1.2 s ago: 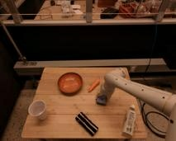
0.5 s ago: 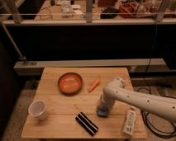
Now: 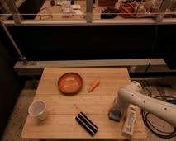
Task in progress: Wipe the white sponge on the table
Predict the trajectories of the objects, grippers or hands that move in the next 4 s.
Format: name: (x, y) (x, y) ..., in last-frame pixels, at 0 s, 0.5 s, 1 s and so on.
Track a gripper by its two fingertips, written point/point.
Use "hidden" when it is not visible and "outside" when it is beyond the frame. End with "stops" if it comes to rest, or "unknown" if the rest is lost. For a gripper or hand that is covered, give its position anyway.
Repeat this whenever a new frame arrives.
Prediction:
blue-grey sponge: (115, 116) (117, 106) (108, 100) (99, 103) (101, 113) (111, 113) (118, 112) (113, 101) (109, 95)
robot's right gripper: (122, 116)/(109, 112) (124, 108)/(112, 103) (114, 101)/(103, 96) (105, 102)/(94, 99) (108, 112)/(95, 110) (119, 118)/(106, 114) (126, 112)/(114, 107) (122, 100)/(111, 95) (111, 96)/(100, 93)

